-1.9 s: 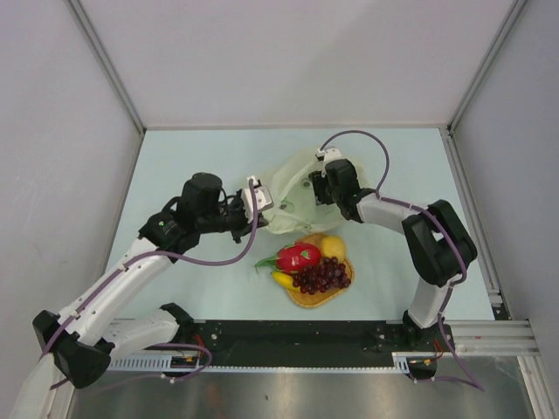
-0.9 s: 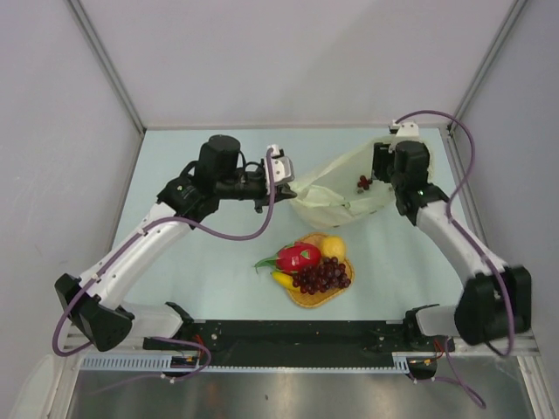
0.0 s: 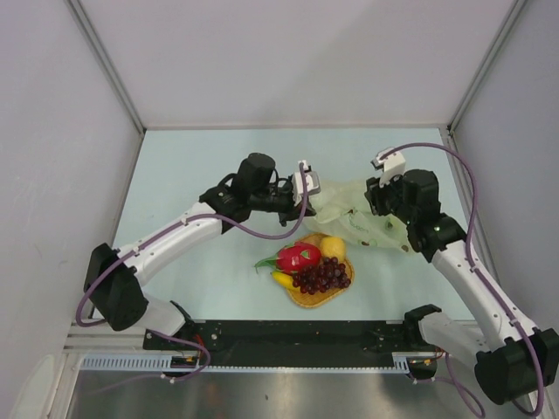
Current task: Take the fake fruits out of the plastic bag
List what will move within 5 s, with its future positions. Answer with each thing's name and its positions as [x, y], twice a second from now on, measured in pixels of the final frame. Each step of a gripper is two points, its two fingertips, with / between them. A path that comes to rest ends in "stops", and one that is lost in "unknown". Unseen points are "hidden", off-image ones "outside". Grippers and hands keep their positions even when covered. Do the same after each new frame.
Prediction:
pale green plastic bag: [363, 216] [360, 216] [369, 202] [384, 201] [392, 219] [393, 226] [401, 221] [396, 226] [391, 229] [393, 215] [392, 213]
robot's left gripper: [316, 213]/[316, 213] [318, 208]/[318, 208] [315, 213]/[315, 213] [320, 199]/[320, 199] [336, 205]/[336, 205] [338, 215]/[338, 215] [337, 195]/[337, 195] [339, 215]/[339, 215] [339, 212]/[339, 212] [343, 223]/[343, 223] [337, 247]/[337, 247]
robot's right gripper: [367, 193]/[377, 188] [362, 212]/[362, 212] [379, 200]/[398, 194] [436, 179]/[464, 182] [413, 200]/[436, 197] [412, 233]/[437, 227] [445, 210]/[475, 211] [417, 224]/[438, 218] [402, 242]/[408, 240] [395, 227]/[416, 218] [401, 212]/[414, 207]

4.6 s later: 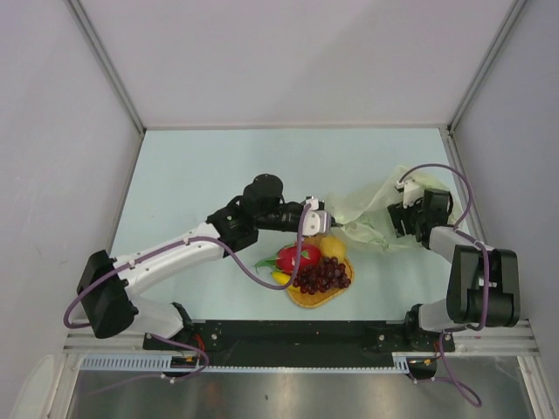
pale green plastic bag: [393, 212] [391, 214] [390, 215] [390, 220] [391, 219] [393, 218] [392, 211] [397, 226] [400, 238] [396, 232] [396, 223]
robot's left gripper: [343, 225]/[343, 225] [337, 246]/[337, 246] [337, 224]/[335, 253] [335, 131]/[349, 155] [356, 188]/[366, 205] [378, 199]/[387, 220] [365, 203]/[374, 212] [389, 213]/[389, 213] [391, 220]/[391, 220] [384, 231]/[384, 231] [383, 241]/[383, 241]
robot's right gripper: [396, 224]/[417, 215] [404, 211]/[412, 208] [423, 216]/[423, 216] [415, 231]/[415, 231] [402, 230]/[404, 229] [398, 222]/[400, 221] [404, 227]/[406, 227] [416, 260]/[416, 260] [409, 243]/[409, 242] [402, 228]/[411, 224] [398, 219]/[407, 215]

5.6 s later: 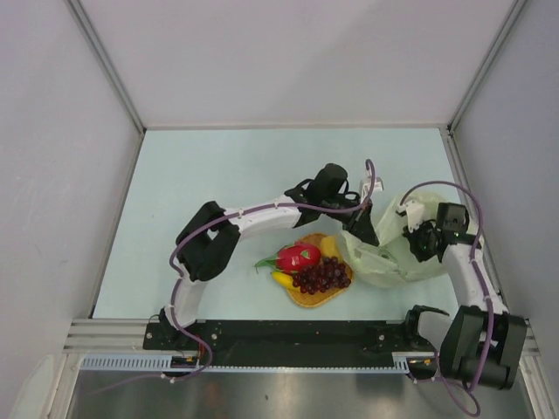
pale green plastic bag: [404, 244] [400, 247] [402, 235] [399, 228] [395, 233] [394, 243] [395, 252] [396, 258] [404, 263] [415, 256] [422, 253]
small dark red grape cluster: hidden hidden hidden hidden [410, 231] hidden hidden [427, 271] [430, 268] [442, 261] [449, 255]
robot's left gripper: [379, 245]/[379, 245] [381, 257]/[381, 257] [387, 259]/[387, 259] [387, 263]/[387, 263] [377, 259]/[377, 259] [366, 212]/[366, 212] [364, 165]/[377, 188] [389, 222]/[391, 230] [404, 270]/[405, 274] [406, 287]/[406, 290] [398, 273]/[399, 276]
robot's right gripper: [412, 250]/[412, 250] [406, 252]/[416, 248] [404, 232]/[417, 229] [395, 212]/[410, 207] [412, 227]/[412, 227] [422, 283]/[422, 283] [415, 282]/[434, 266] [403, 265]/[425, 248] [411, 263]/[431, 255] [436, 259]/[455, 255] [442, 246]/[467, 242]

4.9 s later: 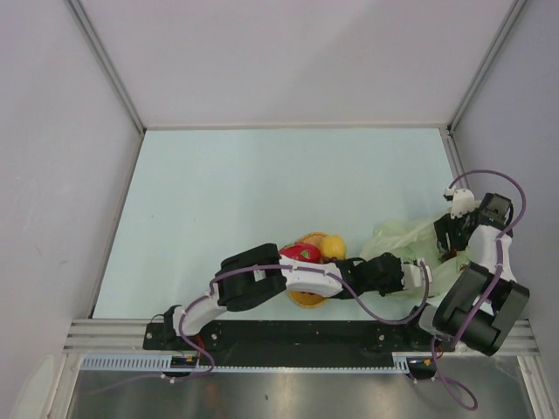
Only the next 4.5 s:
small dark red grape cluster: [449, 255] hidden hidden hidden hidden [381, 202] [326, 224] [314, 244] [318, 259] [318, 259]
robot's left gripper: [401, 276]/[402, 279] [396, 272]/[397, 274] [395, 271]/[396, 274] [401, 263]/[401, 265] [410, 245]/[414, 258] [336, 192]/[341, 210] [237, 172]/[255, 183] [231, 176]/[249, 185] [235, 172]/[252, 181] [224, 163]/[249, 175]
robot's right gripper: [439, 245]/[463, 241] [444, 255]/[471, 249] [447, 255]/[449, 255] [420, 242]/[422, 241] [423, 222]/[425, 221] [391, 202]/[392, 201] [320, 219]/[321, 217] [310, 245]/[311, 243] [311, 267]/[320, 243] [326, 190]/[349, 168]

